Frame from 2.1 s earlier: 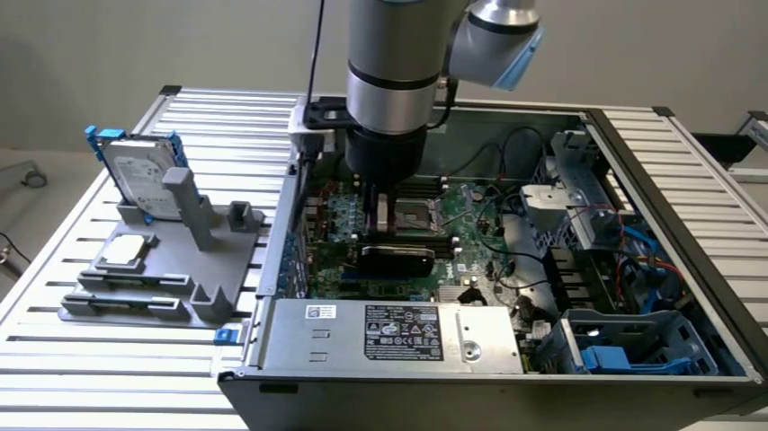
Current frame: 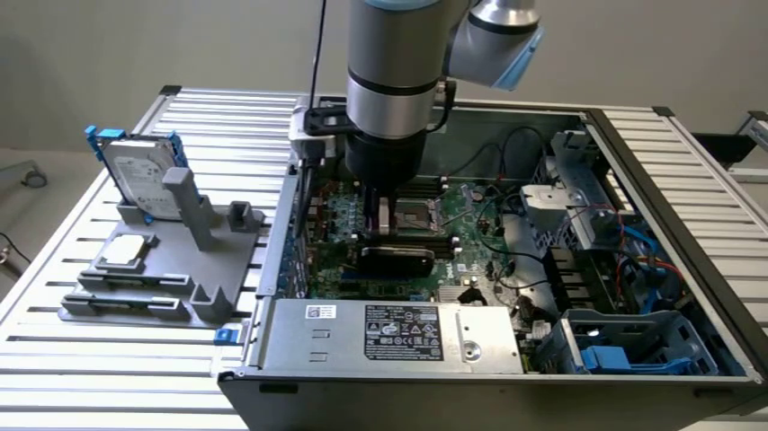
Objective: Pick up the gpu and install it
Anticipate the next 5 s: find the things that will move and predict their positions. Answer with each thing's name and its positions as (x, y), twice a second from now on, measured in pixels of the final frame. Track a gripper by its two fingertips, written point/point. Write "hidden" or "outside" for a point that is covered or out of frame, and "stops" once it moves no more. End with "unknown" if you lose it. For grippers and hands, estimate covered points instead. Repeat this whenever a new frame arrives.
gripper: (374, 243)/(374, 243) (374, 244)/(374, 244) (374, 244)/(374, 244) (374, 238)/(374, 239) (367, 238)/(367, 238) (359, 237)/(359, 237) (350, 236)/(350, 236) (341, 235)/(341, 236) (334, 236)/(334, 236) (328, 238)/(328, 238) (325, 239)/(325, 240)

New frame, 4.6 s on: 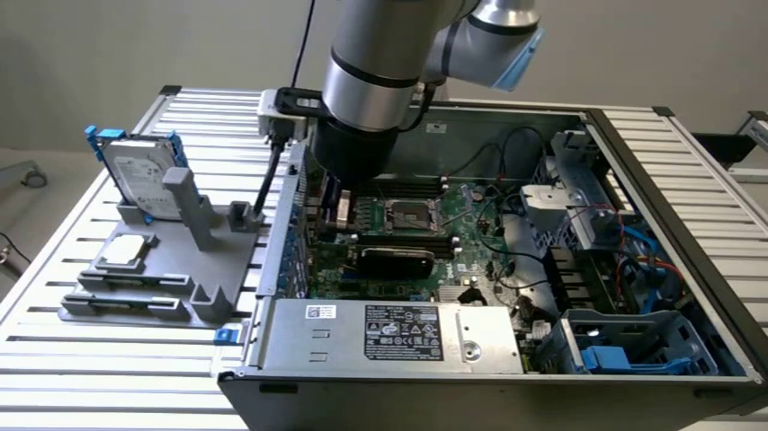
gripper: (327, 238)/(327, 239) (325, 240)/(325, 240) (324, 240)/(324, 240) (323, 238)/(323, 238) (317, 237)/(317, 237) (314, 236)/(314, 237) stops

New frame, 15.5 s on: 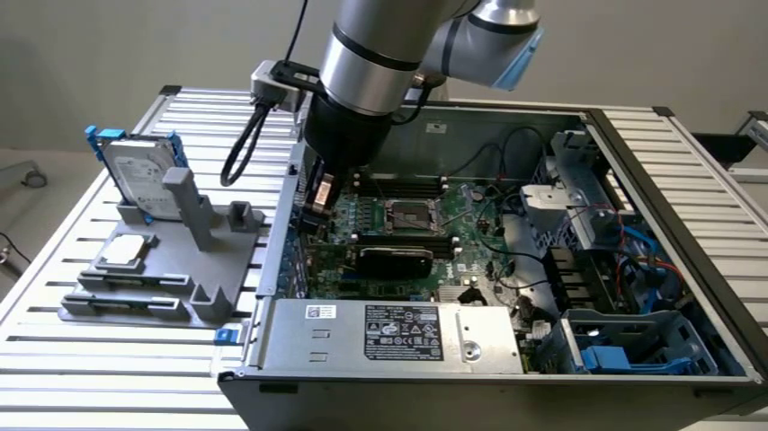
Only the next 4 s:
gripper: (309, 231)/(309, 231) (309, 231)/(309, 231) (309, 226)/(309, 227) (313, 225)/(313, 225) (327, 227)/(326, 227) (345, 229)/(345, 230) (361, 230)/(361, 231) (374, 231)/(374, 231) (374, 230)/(374, 231)

